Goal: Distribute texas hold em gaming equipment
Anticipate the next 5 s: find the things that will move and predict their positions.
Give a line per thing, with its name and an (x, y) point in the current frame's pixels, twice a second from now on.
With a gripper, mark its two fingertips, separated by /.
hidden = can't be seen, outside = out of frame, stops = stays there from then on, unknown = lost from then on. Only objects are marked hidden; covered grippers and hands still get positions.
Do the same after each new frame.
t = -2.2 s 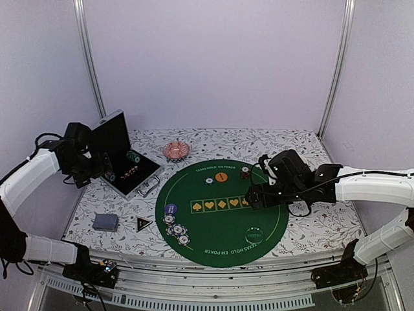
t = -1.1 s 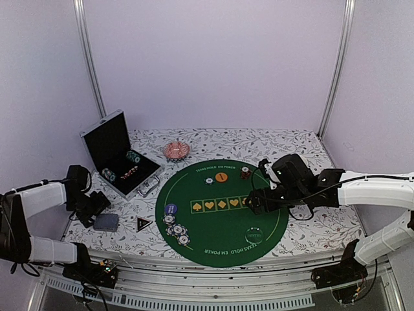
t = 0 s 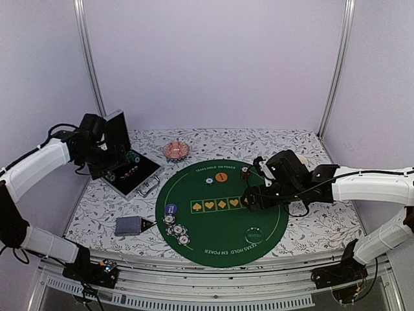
deck of blue-backed playing cards: (128, 226) (128, 226) (128, 226) (128, 226) (128, 226) (128, 226) (129, 225) (129, 224) (129, 223) (130, 217) (138, 204)
blue-backed playing card: (128, 225) (128, 225) (128, 225) (128, 225) (128, 225) (128, 225) (129, 224) (129, 223) (129, 222) (130, 216) (138, 202)
robot's left gripper: (108, 174)/(130, 163) (126, 177)/(134, 203) (120, 209)/(119, 235) (125, 213)/(123, 238) (129, 210)/(126, 234) (127, 212)/(125, 236) (125, 215)/(124, 238) (126, 219)/(125, 234) (127, 218)/(126, 235) (127, 218)/(126, 231) (131, 196)/(131, 209)

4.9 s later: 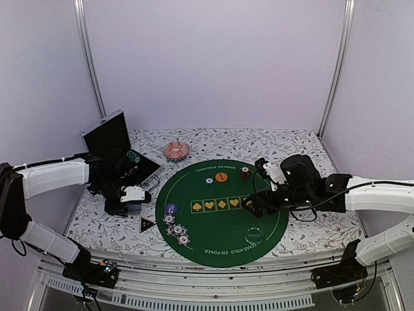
deck of blue-backed playing cards: (130, 205) (162, 200) (173, 199) stops
blue-backed playing card: (130, 203) (162, 199) (173, 197) (173, 195) (174, 194) (176, 194) (178, 194) (179, 193) (183, 193) (188, 192) (192, 189)
robot's left gripper: (126, 203)/(126, 216) (159, 191)/(157, 206) (172, 193)/(168, 208) (170, 189)/(167, 206) stops
robot's right gripper: (242, 203)/(263, 193) (234, 184)/(253, 180) (198, 183)/(212, 187) (182, 187)/(194, 191) (178, 192)/(191, 196) (182, 191)/(195, 193) (184, 189)/(192, 190) (188, 190)/(189, 190) (193, 188)/(193, 188) (196, 186)/(196, 186) (201, 182)/(201, 182)

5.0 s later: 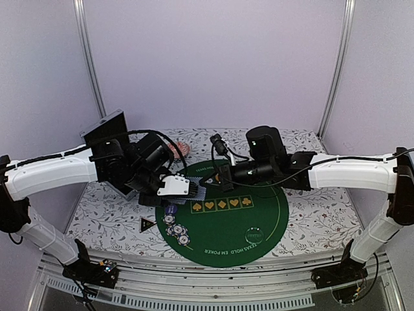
blue-backed playing card: (193, 189) (214, 183) (235, 178) (250, 174) (237, 174) (219, 163) (197, 165) (194, 171) (196, 173) stops
robot's left gripper: (170, 187)/(168, 204) (170, 187)/(168, 204) (170, 188)/(169, 204) (171, 190)/(171, 205) (172, 192)/(173, 207) (175, 192)/(177, 207) (175, 190)/(177, 205) stops
robot's right gripper: (201, 182)/(202, 182) (229, 167)/(229, 167) (262, 162)/(262, 162) (262, 173)/(262, 173) (248, 177)/(249, 177) (226, 158)/(227, 158) (206, 164)/(206, 164) (202, 171)/(202, 171) (199, 165)/(203, 168) (192, 159)/(210, 170) (186, 154)/(203, 155)

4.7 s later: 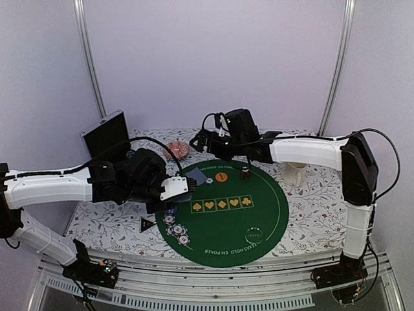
blue-backed playing card: (179, 194) (179, 194) (179, 194) (179, 194) (180, 193) (182, 193) (183, 193) (185, 193) (188, 192) (192, 190) (215, 180)
robot's right gripper: (191, 144)/(211, 151) (179, 173)/(194, 172) (184, 185)/(199, 185) (179, 187)/(192, 188) (182, 190)/(196, 191) (188, 190)/(197, 190) (190, 191)/(194, 191) (191, 191)/(197, 191) (194, 190)/(196, 190) (199, 187)/(199, 187) (216, 171)/(216, 171)

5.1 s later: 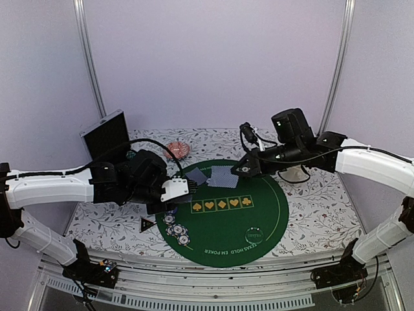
blue-backed playing card: (223, 176) (208, 235) (199, 250) stops
robot's right gripper: (232, 172)/(232, 172) (209, 239)/(209, 239) (203, 241)/(204, 241) (204, 217)/(224, 211) (187, 181)/(205, 178) (192, 182)/(208, 181) (205, 177)/(221, 179) (192, 184)/(207, 186) (184, 186)/(199, 188) (183, 189)/(199, 191) (188, 189)/(203, 189)

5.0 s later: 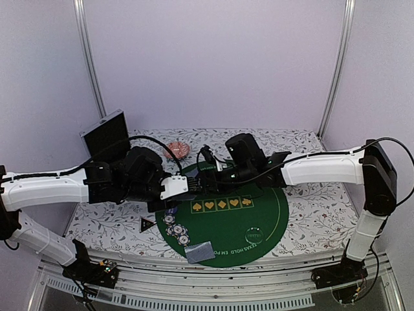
blue-backed playing card: (184, 191) (186, 190) (188, 190) (195, 180) (203, 160) (204, 150) (198, 164) (197, 166) (197, 170) stops
robot's right gripper: (188, 189)/(203, 189) (190, 188)/(199, 188) (195, 188)/(198, 188) (200, 182)/(200, 182) (232, 140)/(232, 140) (209, 149)/(209, 149) (205, 163)/(205, 163) (204, 164)/(204, 165) (205, 169)/(206, 171) (204, 164)/(210, 171) (197, 133)/(218, 139)

